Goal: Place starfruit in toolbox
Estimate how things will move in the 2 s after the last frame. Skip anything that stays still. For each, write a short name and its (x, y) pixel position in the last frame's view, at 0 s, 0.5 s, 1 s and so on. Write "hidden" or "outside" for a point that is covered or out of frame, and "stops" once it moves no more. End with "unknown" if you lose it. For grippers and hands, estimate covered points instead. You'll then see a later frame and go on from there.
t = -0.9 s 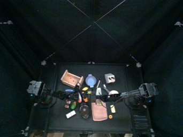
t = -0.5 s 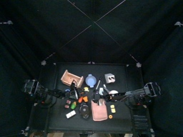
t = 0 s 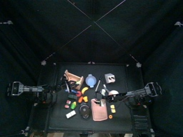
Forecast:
green toy starfruit: (78, 83) (73, 79) (73, 81) (74, 83) (74, 83)
robot's left gripper: (77, 84) (73, 80) stops

